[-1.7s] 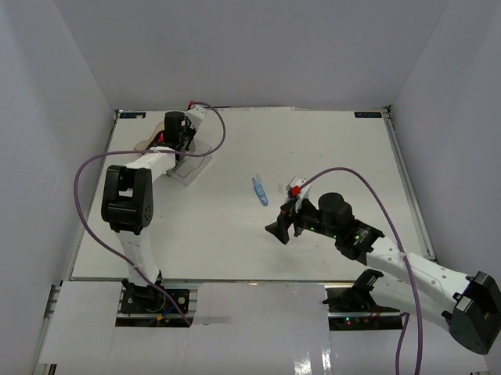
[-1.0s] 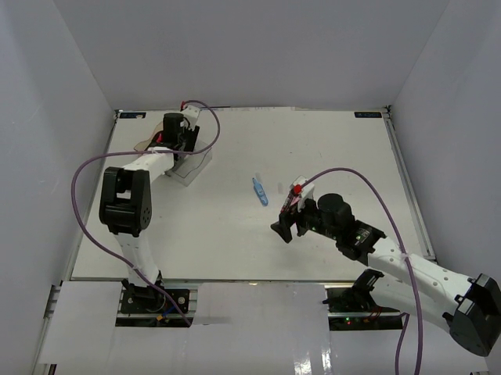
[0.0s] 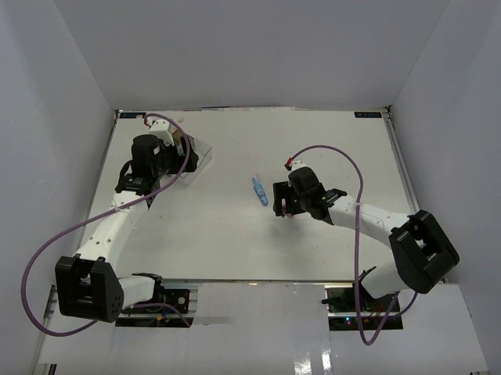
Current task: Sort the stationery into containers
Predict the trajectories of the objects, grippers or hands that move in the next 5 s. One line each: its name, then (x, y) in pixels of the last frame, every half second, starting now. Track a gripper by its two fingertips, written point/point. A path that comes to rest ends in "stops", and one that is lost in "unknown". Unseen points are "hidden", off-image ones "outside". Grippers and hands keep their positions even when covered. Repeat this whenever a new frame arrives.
red pen: (287, 203) (287, 203) (287, 203) (287, 203) (287, 203) (287, 202) (287, 199) (285, 189) (267, 179) stops
robot's left gripper: (173, 156)/(196, 156) (172, 156)/(196, 156) (173, 156)/(197, 155) (175, 156)/(198, 155) (175, 156)/(198, 156) (175, 156)/(199, 156) (176, 156)/(199, 156) (190, 158)/(210, 157) (239, 170)/(254, 171) (262, 168)/(270, 168) (267, 167)/(269, 167)
robot's right gripper: (275, 208)/(294, 205) (276, 204)/(289, 204) (275, 199)/(286, 200) (278, 200)/(288, 200) (279, 199)/(289, 199) (280, 203)/(288, 203) (285, 203)/(287, 203) (285, 194)/(286, 194) (269, 185)/(270, 184) (266, 185)/(267, 184) (263, 192)/(271, 184)

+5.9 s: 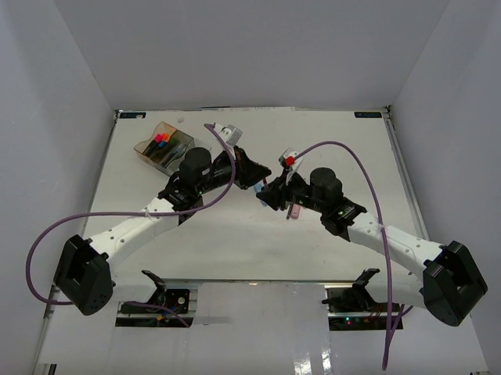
red pen: (263, 179) (267, 182) (282, 188) (295, 183) (302, 181) (304, 183) (304, 184) (293, 184) (276, 184) (258, 182) (250, 177)
clear pen cap: hidden hidden (258, 177) (258, 177) (258, 177) (258, 177) (258, 177) hidden (253, 145) (246, 145) (244, 147)
robot's left gripper: (270, 170)/(271, 170) (264, 169)/(275, 176) (239, 145)/(261, 151) (248, 171)/(266, 171) (255, 168)/(266, 168) (255, 174)/(263, 175) (260, 172)/(262, 173) (265, 159)/(267, 160) (258, 137)/(259, 137) (243, 143)/(244, 144) (243, 145)/(244, 146)
robot's right gripper: (256, 194)/(261, 189) (258, 193)/(260, 192) (276, 200)/(277, 199) (291, 191)/(293, 191) (296, 193)/(297, 192) (297, 194)/(299, 194) (297, 195)/(298, 194) (289, 198)/(291, 197) (267, 196)/(269, 194) (246, 196)/(247, 195) (238, 191)/(239, 189)

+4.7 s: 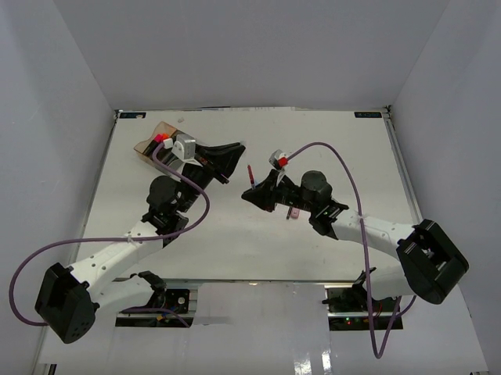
red pen: (253, 182) (249, 175) (248, 173) (247, 172) (247, 171) (248, 169) (249, 167) (251, 169) (252, 176) (249, 179) (248, 177)
clear pen cap: (243, 145) (244, 148) (244, 148) (245, 149) (244, 151) (246, 150) (248, 148) (249, 150) (248, 158) hidden hidden
robot's left gripper: (242, 144)/(243, 145) (242, 145)/(244, 146) (243, 145)/(244, 146) (243, 147)/(245, 148) (243, 148)/(244, 150) (243, 148)/(244, 150) (239, 148)/(251, 158) (239, 128)/(254, 145) (244, 137)/(251, 153) (248, 147)/(251, 159) (250, 151)/(252, 158)
robot's right gripper: (242, 195)/(243, 193) (237, 190)/(238, 188) (236, 188)/(237, 187) (235, 188)/(236, 186) (235, 184)/(236, 183) (235, 183)/(235, 181) (236, 180)/(237, 178) (240, 181)/(241, 179) (242, 194)/(243, 192) (239, 196)/(239, 194) (238, 194)/(238, 192)

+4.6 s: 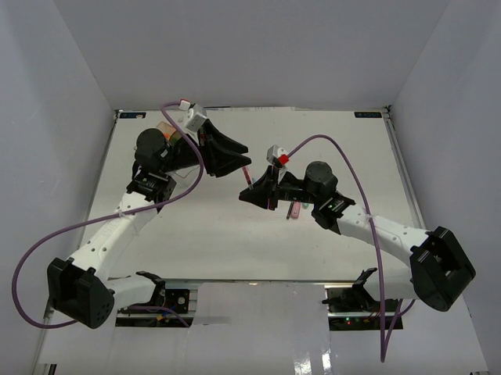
red pen: (248, 179) (247, 177) (244, 176) (242, 177) (241, 179) (241, 175) (243, 172) (244, 164) (245, 160) (247, 158) (251, 161)
robot's left gripper: (248, 148)/(251, 159) (250, 151)/(252, 157) (250, 152)/(252, 156) (251, 153)/(251, 155) (249, 158)/(250, 160) (248, 154)/(248, 156) (250, 153)/(250, 155) (250, 145)/(251, 146) (251, 140)/(252, 142) (253, 139)/(254, 141) (261, 138)/(262, 140)
robot's right gripper: (239, 196)/(239, 194) (237, 194)/(238, 192) (235, 194)/(235, 193) (233, 194)/(233, 193) (232, 198)/(232, 197) (233, 192)/(234, 191) (237, 190)/(237, 189) (236, 182)/(236, 180) (237, 177)/(237, 176) (239, 176)/(239, 174) (243, 177)/(243, 175)

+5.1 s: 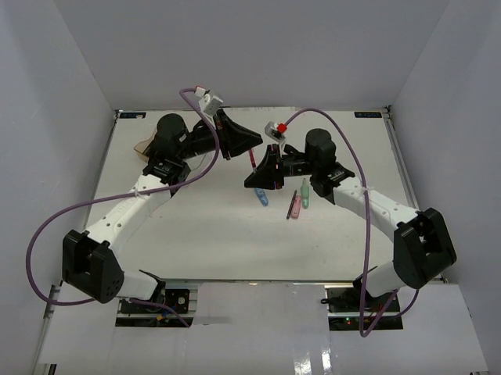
red pen: (253, 162) (254, 174) (253, 186) (237, 184) (204, 160) (182, 152) (179, 155) hidden hidden hidden hidden
robot's left gripper: (263, 143)/(264, 144) (265, 163)/(265, 164) (265, 164)/(266, 166) (253, 167)/(254, 168) (208, 134)/(210, 135) (182, 121)/(184, 122) (176, 134)/(179, 135) (165, 127)/(187, 133) (176, 151)/(200, 150) (179, 163)/(201, 162) (180, 164)/(203, 162)
robot's right gripper: (244, 181)/(244, 180) (248, 178)/(248, 172) (252, 192)/(253, 173) (260, 200)/(270, 180) (271, 204)/(285, 188) (272, 208)/(286, 191) (273, 209)/(286, 192) (275, 206)/(292, 191) (272, 201)/(293, 196) (279, 208)/(290, 208) (284, 210)/(292, 210)

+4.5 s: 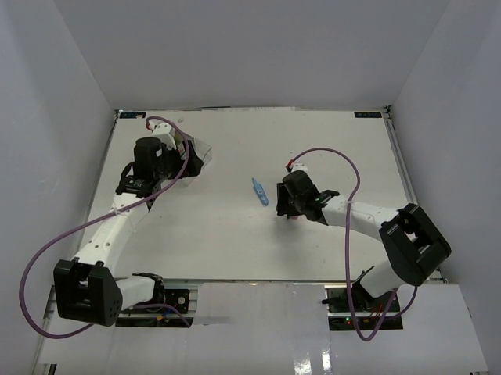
black pen: (291, 205) (291, 200) (290, 195) (290, 191) (276, 187) (267, 187) (268, 187) (267, 189) (269, 191) (281, 190) (305, 186)
robot's left gripper: (178, 163)/(201, 162) (180, 163)/(203, 162) (182, 165)/(204, 163) (200, 171)/(218, 168) (242, 172)/(256, 171) (264, 171)/(270, 170) (270, 169)/(271, 169) (274, 175)/(275, 176) (275, 177)/(276, 178) (266, 162)/(282, 173) (251, 148)/(273, 153)
robot's right gripper: (278, 208)/(291, 207) (283, 210)/(292, 210) (289, 211)/(291, 211) (291, 203)/(292, 203) (274, 195)/(275, 195) (270, 196)/(270, 195) (265, 202)/(272, 195) (257, 203)/(265, 194) (257, 198)/(259, 196) (260, 201)/(261, 199) (292, 200)/(294, 200)

